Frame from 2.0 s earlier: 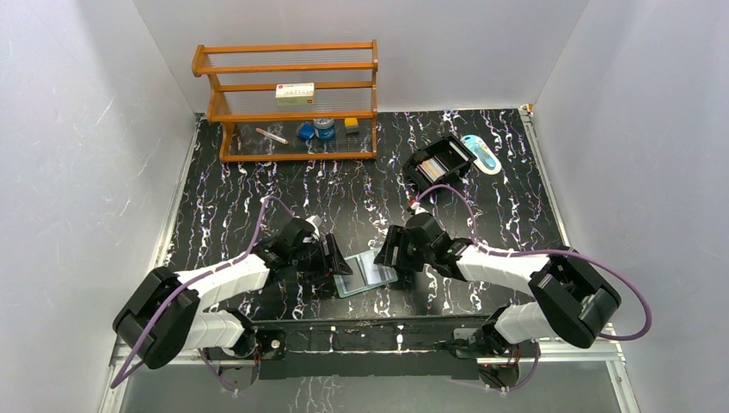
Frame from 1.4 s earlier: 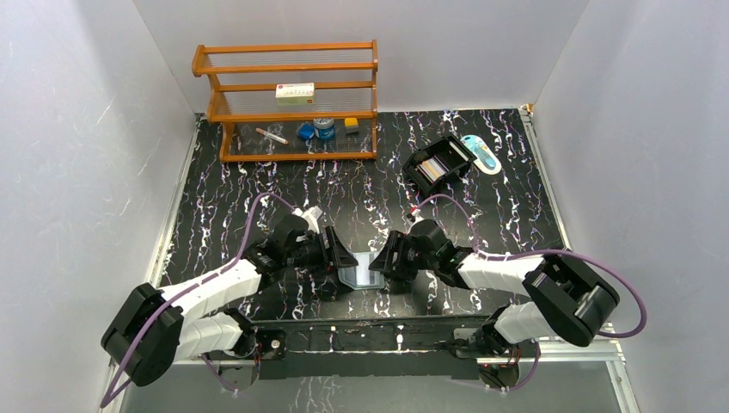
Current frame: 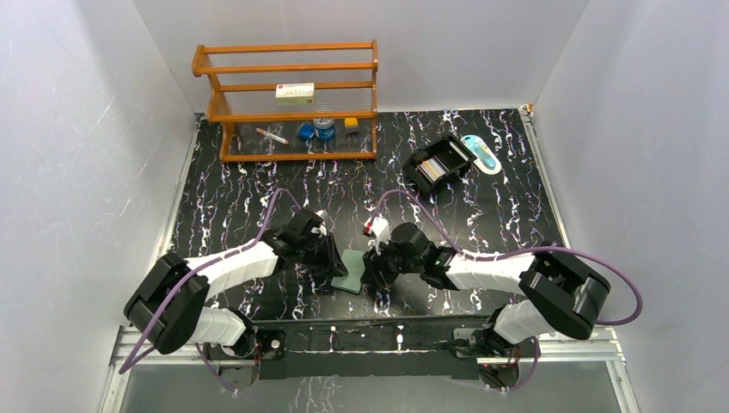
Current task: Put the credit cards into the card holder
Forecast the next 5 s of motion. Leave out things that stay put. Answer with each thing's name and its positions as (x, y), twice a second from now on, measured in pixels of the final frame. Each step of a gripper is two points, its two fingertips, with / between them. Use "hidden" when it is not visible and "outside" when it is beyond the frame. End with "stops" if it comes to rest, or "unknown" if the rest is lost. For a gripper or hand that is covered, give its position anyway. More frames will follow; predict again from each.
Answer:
robot's left gripper: (341, 274)/(346, 272) (338, 272)/(343, 270) (333, 269)/(339, 267) (320, 271)/(329, 268) (319, 271)/(330, 269) (325, 267)/(339, 265) (324, 276)/(332, 275) (325, 276)/(332, 274) (321, 267)/(339, 256) (330, 257)/(340, 257) (346, 250)/(360, 260)
robot's right gripper: (361, 279)/(369, 268) (357, 281)/(364, 268) (356, 271)/(359, 267) (356, 267)/(357, 264) (354, 258)/(354, 257) (353, 260)/(368, 256) (345, 254)/(366, 258) (352, 259)/(354, 260) (353, 252)/(353, 252) (363, 251)/(363, 251) (368, 249)/(368, 249)

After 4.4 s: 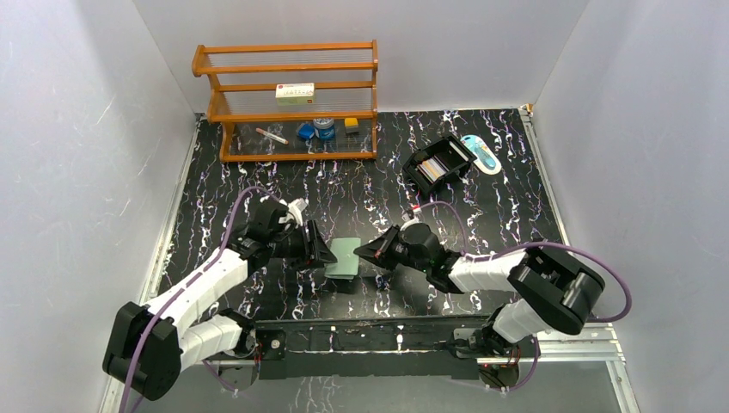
green card holder: (343, 258) (349, 257) (356, 256) (361, 256) (357, 257) (352, 258) (347, 258) (343, 259) (341, 257) (341, 256) (347, 260)
robot's left gripper: (324, 264)/(336, 259) (343, 254)/(355, 260) (349, 254)/(365, 268) (354, 259)/(355, 260) (345, 256)/(347, 257) (339, 254)/(341, 254) (339, 255)/(341, 255) (328, 258)/(330, 258) (322, 258)/(324, 258) (328, 262)/(330, 263) (346, 272)/(351, 274)
robot's right gripper: (356, 250)/(356, 250) (367, 247)/(367, 247) (367, 251)/(367, 251) (365, 248)/(367, 250) (369, 246)/(376, 244) (364, 270)/(369, 259) (356, 268)/(359, 260) (356, 258)/(356, 258) (357, 249)/(357, 249) (350, 251)/(350, 251) (355, 254)/(360, 248)

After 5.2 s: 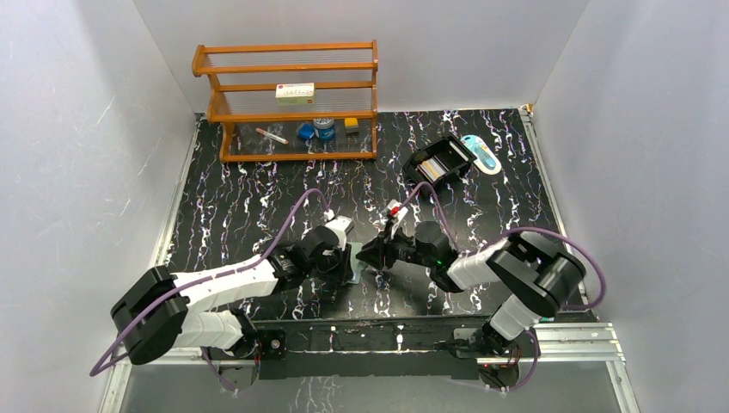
robot's left gripper: (347, 272)/(352, 274) (339, 261)/(350, 263) (330, 266)/(339, 266) (337, 265)/(344, 265) (340, 266)/(348, 266) (342, 268)/(349, 268) (342, 268)/(349, 268) (340, 266)/(350, 266) (335, 255)/(343, 253) (338, 257)/(345, 255) (339, 260)/(345, 259)

